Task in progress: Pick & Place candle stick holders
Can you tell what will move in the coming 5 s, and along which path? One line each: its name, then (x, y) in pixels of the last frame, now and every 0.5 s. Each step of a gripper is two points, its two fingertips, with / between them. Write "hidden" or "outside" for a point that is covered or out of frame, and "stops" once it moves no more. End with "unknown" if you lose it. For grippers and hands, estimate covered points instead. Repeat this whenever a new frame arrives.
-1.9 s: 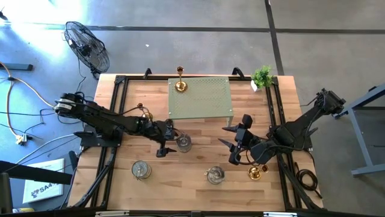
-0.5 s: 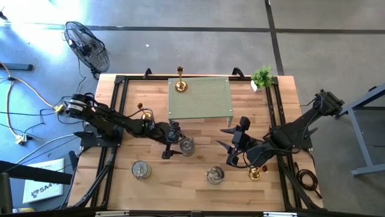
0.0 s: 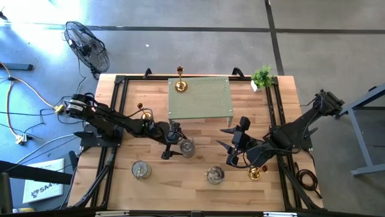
robot's right gripper: (217, 140)/(220, 131) (217, 140)/(220, 131) (217, 140)/(220, 131) (217, 140)/(220, 131) (217, 141)/(220, 132) (216, 144)/(219, 134) (215, 149)/(220, 135) (209, 156)/(212, 141) (201, 160)/(204, 146) (199, 156)/(202, 142) (196, 158)/(198, 145)

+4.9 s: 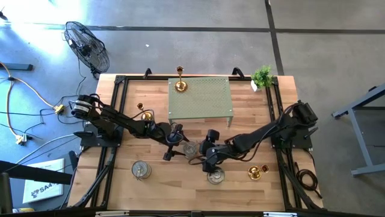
robot's right gripper: (197, 158)/(199, 145) (196, 157)/(198, 144) (194, 159)/(196, 146) (193, 159)/(195, 147) (192, 161)/(193, 149) (191, 160)/(192, 148) (191, 160)/(192, 148) (190, 162)/(191, 150) (190, 161)/(191, 149) stops

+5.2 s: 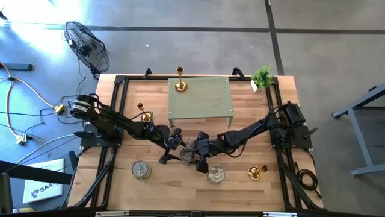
robot's left gripper: (189, 145)/(185, 157) (189, 145)/(185, 156) (189, 145)/(184, 157) (189, 145)/(185, 157) (189, 145)/(184, 157) (189, 145)/(184, 157) (189, 145)/(184, 157) (189, 145)/(184, 157) (188, 146)/(183, 158) (185, 146)/(180, 157) (186, 148)/(177, 161)
robot's right gripper: (188, 158)/(189, 146) (187, 157)/(189, 145) (186, 159)/(188, 146) (186, 159)/(187, 147) (186, 159)/(187, 147) (186, 159)/(187, 147) (186, 159)/(187, 146) (186, 158)/(187, 146) (185, 158)/(186, 146) (182, 158)/(183, 146) (180, 157)/(181, 146)

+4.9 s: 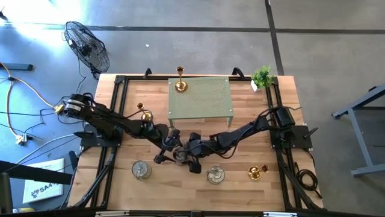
clear glass candle holder: (181, 156) (179, 154) (172, 153) (167, 159) stops
robot's left gripper: (186, 146)/(178, 160) (185, 146)/(177, 160) (187, 142)/(178, 158) (185, 142)/(176, 157) (183, 141)/(175, 157) (184, 137)/(178, 153) stops
robot's right gripper: (180, 158)/(181, 146) (179, 157)/(181, 146) (178, 155)/(179, 146) (178, 153)/(179, 147) (178, 155)/(178, 147) (178, 161)/(177, 149) (184, 150)/(186, 138) (193, 142)/(198, 129) (196, 135)/(204, 123) (194, 140)/(201, 123) (197, 145)/(204, 128)

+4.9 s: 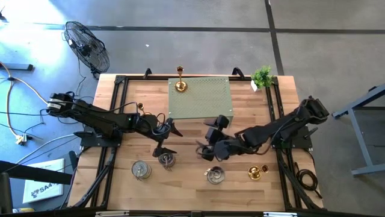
robot's left gripper: (183, 137)/(177, 153) (183, 137)/(177, 153) (168, 138)/(163, 154) (162, 145)/(155, 161) (164, 144)/(158, 161) (170, 151)/(164, 166) (168, 154)/(161, 170) (168, 158)/(161, 173) (174, 160)/(165, 175) (174, 163)/(165, 176) (174, 164)/(165, 176)

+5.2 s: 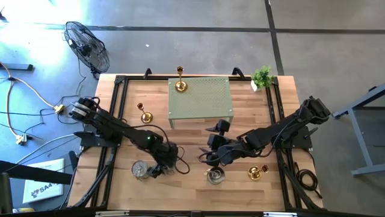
clear glass candle holder: (167, 165) (175, 152) (183, 143) (191, 146) (193, 148) (196, 150) (197, 149) (197, 148) (207, 147) (220, 145) (230, 143)
robot's left gripper: (172, 161)/(164, 173) (181, 140)/(173, 153) (192, 134)/(183, 149) (198, 141)/(187, 156) (201, 145)/(190, 159) (205, 146)/(194, 159) (206, 145)/(195, 159) (207, 143)/(195, 158) (209, 138)/(198, 155) (191, 127)/(181, 147) (181, 143)/(167, 159)
robot's right gripper: (200, 148)/(205, 131) (202, 152)/(209, 135) (203, 155)/(210, 137) (198, 160)/(203, 141) (192, 158)/(197, 139) (191, 159)/(194, 140) (189, 157)/(193, 138) (190, 153)/(194, 137) (190, 151)/(195, 136) (200, 149)/(207, 134) (227, 136)/(239, 120)

